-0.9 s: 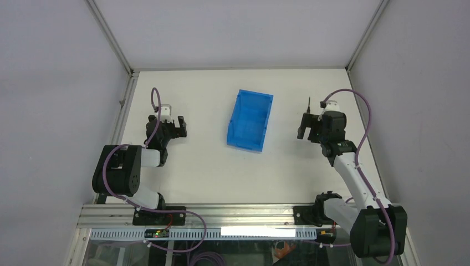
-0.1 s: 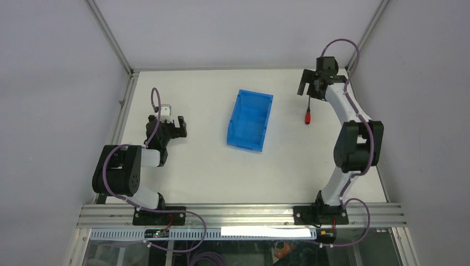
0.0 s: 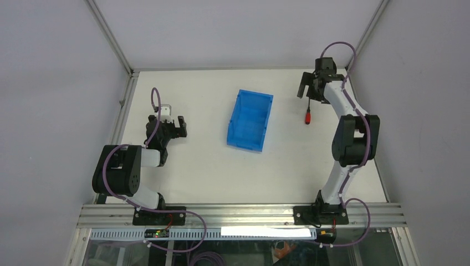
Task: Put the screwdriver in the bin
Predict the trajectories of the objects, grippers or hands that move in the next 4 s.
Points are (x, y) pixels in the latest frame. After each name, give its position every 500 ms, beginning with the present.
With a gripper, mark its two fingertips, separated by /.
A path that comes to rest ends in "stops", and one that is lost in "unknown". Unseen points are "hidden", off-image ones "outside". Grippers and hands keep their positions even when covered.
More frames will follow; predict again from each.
red-handled screwdriver: (308, 112) (308, 112) (310, 111) (292, 91) (272, 99) (253, 116) (247, 124) stops
robot's right gripper: (302, 97)/(322, 102) (301, 115)/(316, 119) (308, 118)/(310, 119) (303, 94)/(306, 95) (260, 93)/(264, 93) (249, 123)/(252, 123) (245, 132)/(252, 131) (243, 111)/(262, 108) (303, 101)/(326, 106)

